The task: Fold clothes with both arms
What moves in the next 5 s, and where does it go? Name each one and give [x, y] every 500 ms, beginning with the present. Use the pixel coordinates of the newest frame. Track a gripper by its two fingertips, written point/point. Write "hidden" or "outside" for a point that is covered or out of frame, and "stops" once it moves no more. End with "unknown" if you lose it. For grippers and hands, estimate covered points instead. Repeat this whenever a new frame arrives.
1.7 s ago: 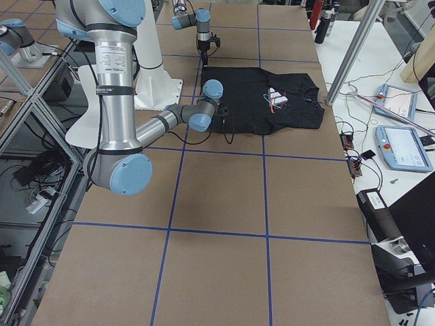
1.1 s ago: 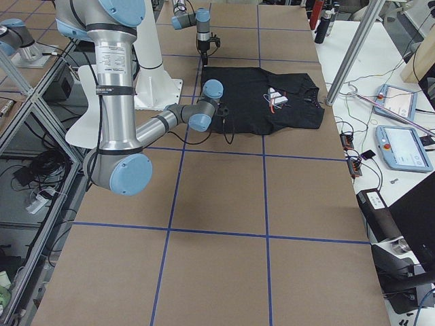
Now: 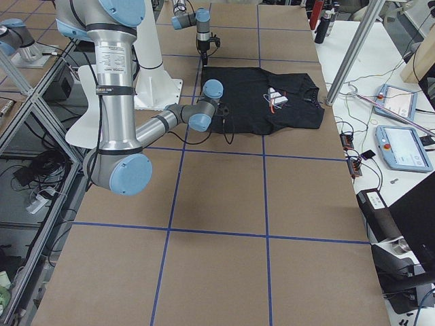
black printed T-shirt: [260, 101] [260, 101] [260, 101] [260, 101] [259, 100] [257, 99] [248, 97] [236, 95] [225, 93] [229, 94] [238, 95]
robot's left gripper: [204, 67]/[205, 70] [204, 68]/[204, 70] [203, 68]/[204, 70] [202, 69]/[203, 70] [202, 69]/[202, 69] [200, 64]/[200, 64] [196, 52]/[196, 52] [192, 42]/[192, 42] [183, 37]/[183, 37] [185, 33]/[185, 33] [203, 35]/[203, 35]
robot's right gripper: [202, 120]/[202, 120] [202, 120]/[202, 120] [203, 120]/[203, 120] [203, 120]/[203, 120] [203, 120]/[203, 120] [203, 119]/[203, 119] [197, 119]/[197, 119] [178, 116]/[178, 116] [166, 108]/[166, 108] [182, 107]/[182, 107] [217, 103]/[217, 103]

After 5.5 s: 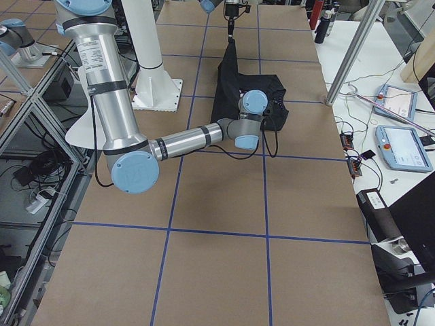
robot's left gripper: [229, 42]/[229, 42] [250, 45]/[250, 45] [260, 53]/[260, 53] [264, 55]/[264, 55] [270, 58]/[270, 58] [271, 60]/[271, 60] stops
robot's right gripper: [240, 108]/[240, 108] [257, 107]/[257, 108] [271, 114]/[270, 114] [281, 117]/[281, 117] [285, 118]/[285, 118] [284, 117]/[284, 117] [284, 121]/[284, 121] [283, 125]/[283, 125] stops

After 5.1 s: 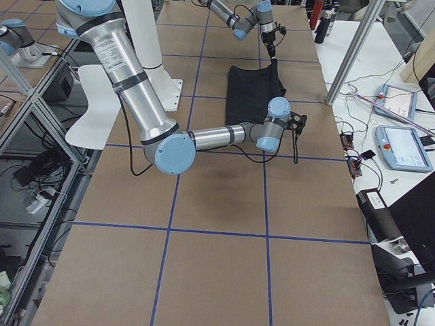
black printed T-shirt: [255, 99] [256, 101] [257, 103] [257, 103] [257, 103] [257, 103] [257, 103] [257, 103] [255, 103] [245, 102] [235, 101]
robot's left gripper: [272, 63]/[273, 63] [272, 62]/[273, 62] [273, 55]/[277, 58] [273, 51]/[277, 53] [273, 50]/[276, 52] stops
robot's right gripper: [283, 127]/[283, 127] [284, 125]/[283, 126] [284, 116]/[279, 129] [271, 109]/[264, 126] [245, 113]/[238, 128] [235, 120]/[228, 134] [233, 123]/[226, 136] [231, 128]/[228, 134] [224, 124]/[224, 125] [202, 100]/[202, 101] [184, 86]/[184, 87]

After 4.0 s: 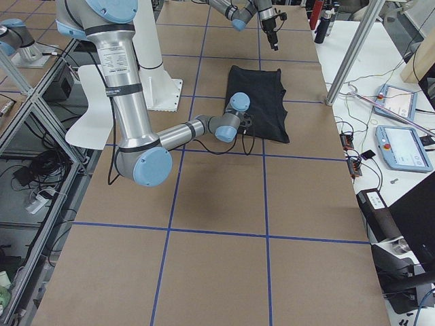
black printed T-shirt: [256, 103] [245, 102] [235, 101] [230, 101] [230, 101] [230, 101] [230, 101] [230, 101] [231, 101] [231, 101] [236, 98]
robot's left gripper: [273, 49]/[276, 51] [273, 48]/[276, 50] [272, 47]/[275, 48] [268, 47]/[270, 48] [252, 52]/[255, 53] [243, 60]/[247, 63] [242, 64]/[246, 68] [240, 67]/[244, 71] [240, 69]/[242, 72] [241, 70]/[241, 71] [252, 71]/[252, 71]
robot's right gripper: [224, 124]/[224, 125] [203, 101]/[203, 101] [184, 86]/[184, 87] [193, 81]/[190, 86] [225, 75]/[218, 90] [237, 75]/[231, 92] [238, 75]/[232, 91] stops

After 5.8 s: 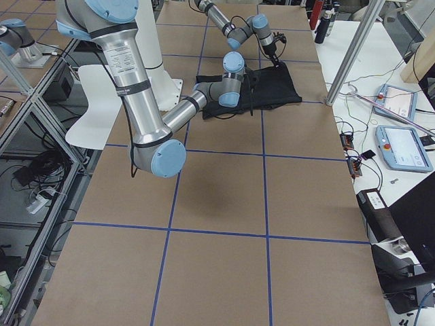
robot's left gripper: [278, 69]/[278, 70] [287, 74]/[287, 74] [290, 76]/[290, 77] [291, 71]/[294, 74] [292, 53]/[295, 56] [279, 40]/[281, 42] [273, 37]/[275, 39] [271, 38]/[274, 40] stops
robot's right gripper: [242, 75]/[236, 92] [243, 77]/[237, 93] [243, 77]/[238, 94] [244, 80]/[240, 96] [246, 83]/[243, 100] [240, 90]/[240, 104] [224, 96]/[227, 108] [219, 101]/[223, 111] [218, 104]/[222, 114] [217, 106]/[222, 115] [218, 108]/[223, 117]

